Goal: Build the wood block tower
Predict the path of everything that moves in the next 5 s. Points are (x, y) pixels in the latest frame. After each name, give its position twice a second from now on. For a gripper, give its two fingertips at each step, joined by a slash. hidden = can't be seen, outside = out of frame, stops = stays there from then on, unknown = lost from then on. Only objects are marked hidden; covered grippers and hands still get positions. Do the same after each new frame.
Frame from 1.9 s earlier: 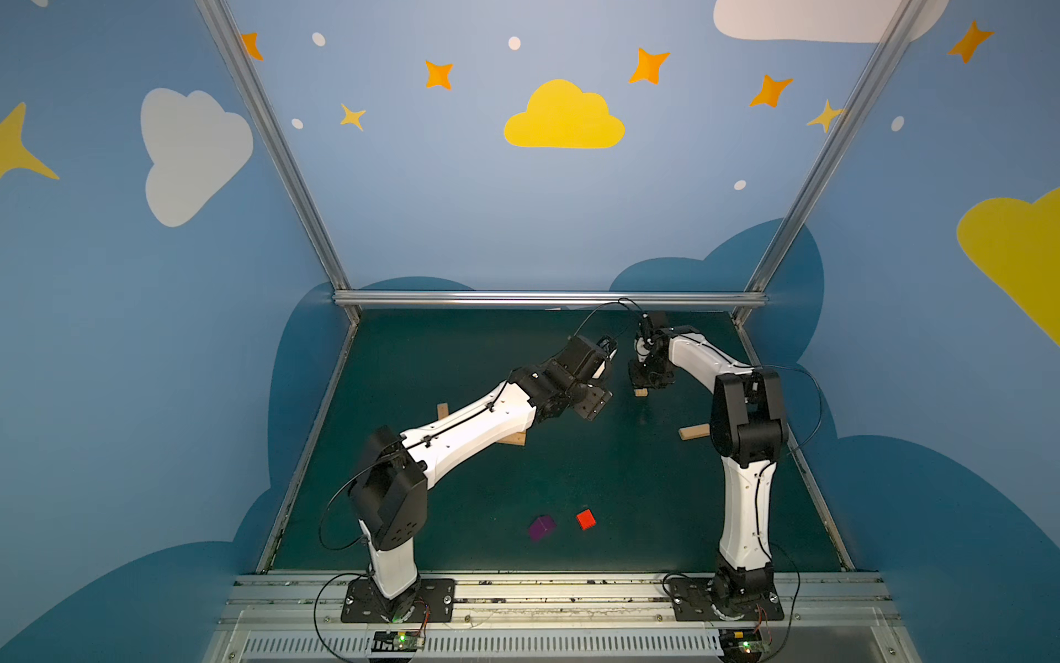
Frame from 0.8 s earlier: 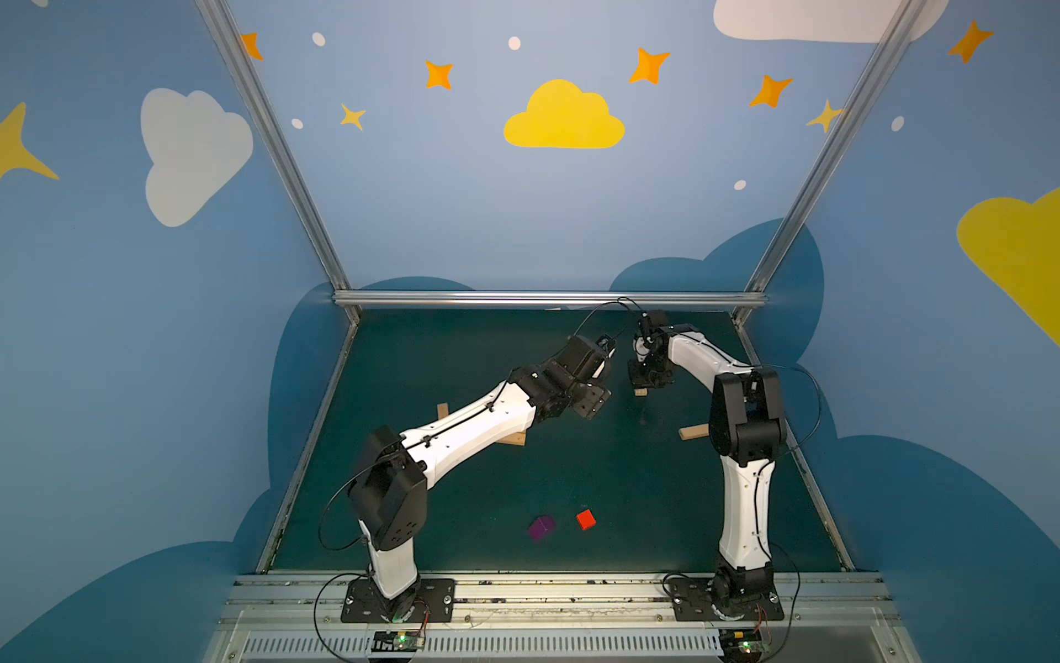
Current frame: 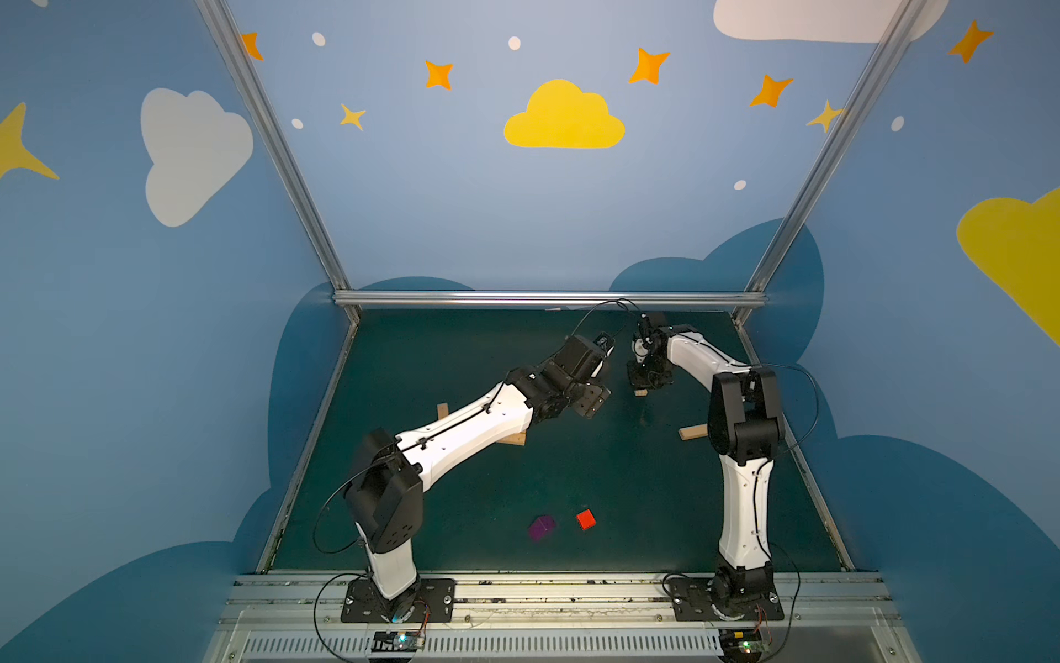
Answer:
wooden block: (639, 385) (617, 394) (598, 415) (588, 430) (585, 428) (580, 426) (572, 431) (565, 435) (561, 436) (552, 435) (521, 429)
left gripper: (608, 394)/(596, 411) (598, 421)/(587, 436) (595, 444)/(582, 457) (590, 450)/(579, 462) (579, 428)/(571, 443) (570, 410)/(561, 426) (565, 417)/(557, 431) (561, 423)/(552, 435) (558, 425)/(551, 436) (548, 425)/(541, 436) (515, 421)/(509, 432)
right gripper: (633, 385)/(648, 385) (615, 392)/(620, 400) (599, 412)/(601, 424) (590, 427)/(592, 439) (589, 428)/(588, 439) (587, 428)/(583, 439) (580, 431)/(575, 443) (573, 435)/(566, 447) (571, 436)/(564, 448) (565, 436)/(562, 448) (552, 426)/(556, 439)

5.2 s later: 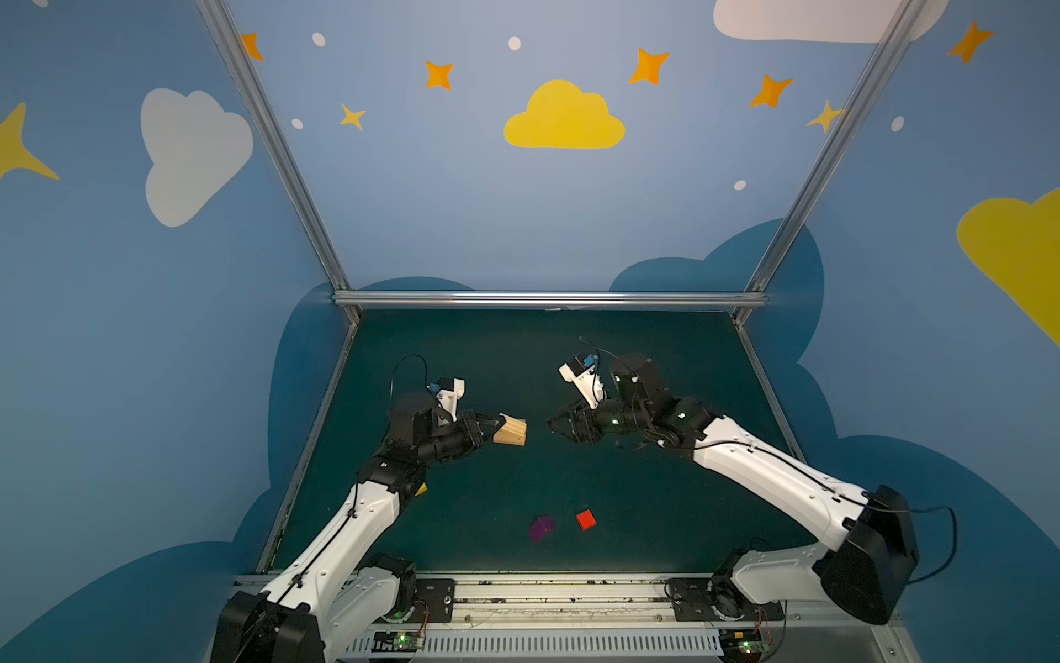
left gripper: (505, 419)/(500, 429) (505, 418)/(500, 428) (503, 416)/(498, 426) (496, 414)/(495, 427) (469, 406)/(480, 431) (445, 405)/(454, 433) (437, 408)/(444, 437) (455, 424)/(459, 449) stops
right gripper: (548, 419)/(553, 433) (527, 413)/(528, 428) (519, 419)/(516, 433) (515, 420)/(511, 433) (515, 421)/(511, 435) (518, 422)/(514, 437) (514, 425)/(511, 440) stops

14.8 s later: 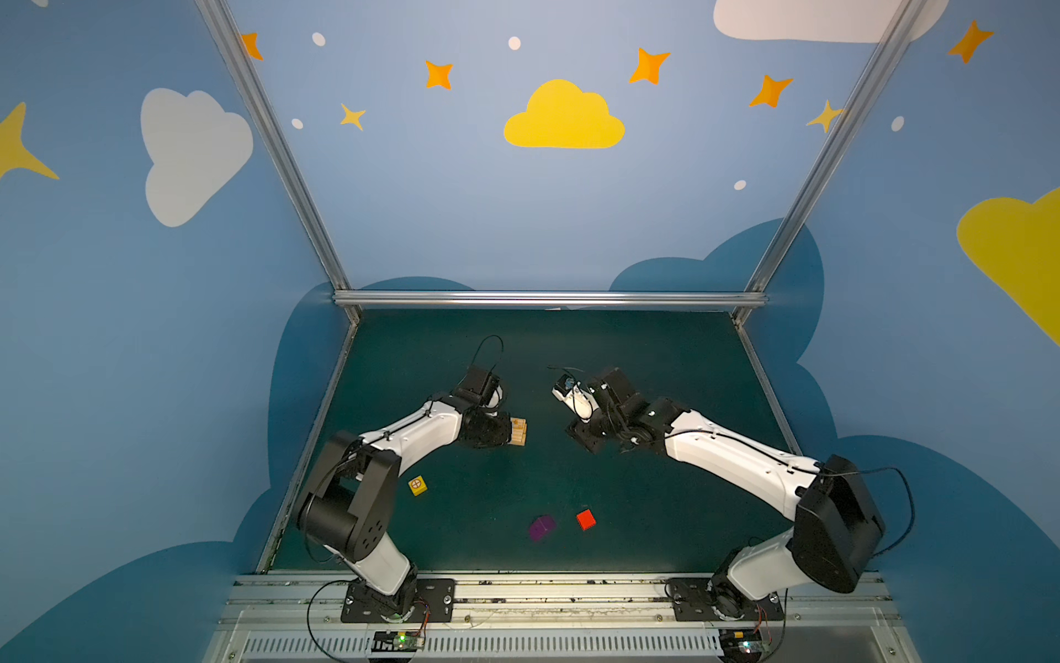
left gripper: (510, 421)/(507, 446) (510, 403)/(507, 423) (515, 381)/(504, 411) (510, 381)/(500, 413) (511, 387)/(502, 416) (512, 394)/(504, 420) stops
right gripper: (571, 418)/(566, 431) (580, 408)/(575, 421) (586, 404)/(596, 424) (606, 396)/(613, 423) (641, 402)/(656, 429) (677, 407)/(698, 435) (677, 407)/(705, 435) (669, 411)/(692, 430) stops

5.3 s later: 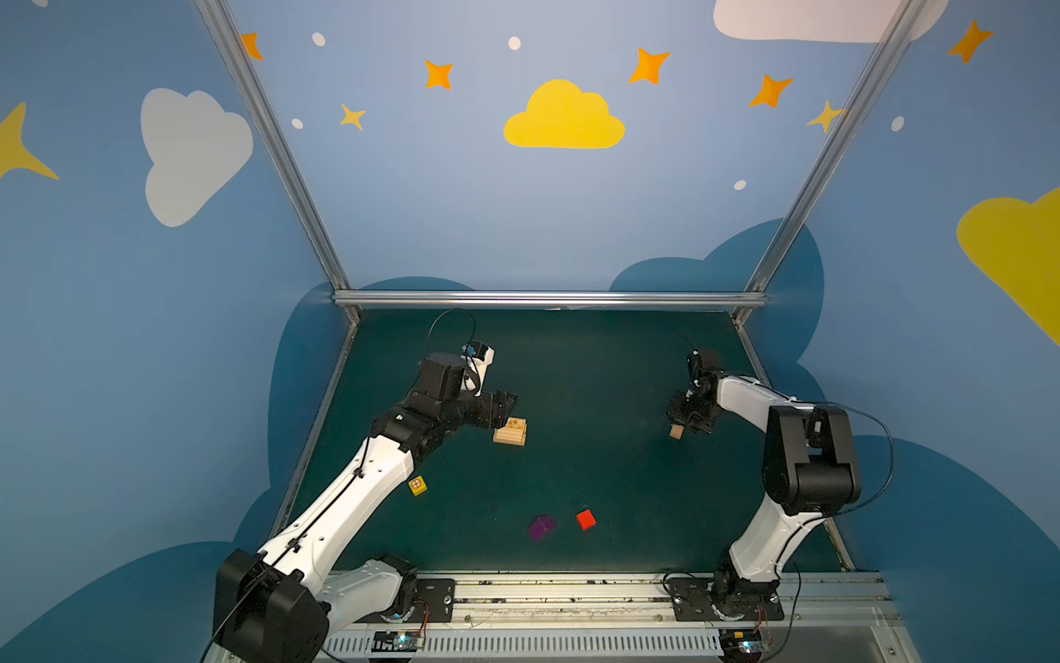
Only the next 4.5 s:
wooden block: (679, 426) (675, 424) (658, 420) (622, 416) (572, 414) (531, 418) (514, 419) stops
left gripper: (515, 396)/(507, 421) (515, 396)/(507, 421) (515, 396)/(507, 421) (515, 398)/(507, 423) (514, 408)/(504, 436) (498, 442)/(488, 468) (487, 444)/(477, 470) stops
right gripper: (672, 419)/(687, 426) (667, 417)/(683, 424) (650, 413)/(666, 421) (616, 410)/(630, 418) (567, 411)/(581, 418) (526, 415)/(539, 422) (508, 416)/(522, 421) (504, 418)/(520, 423) stops

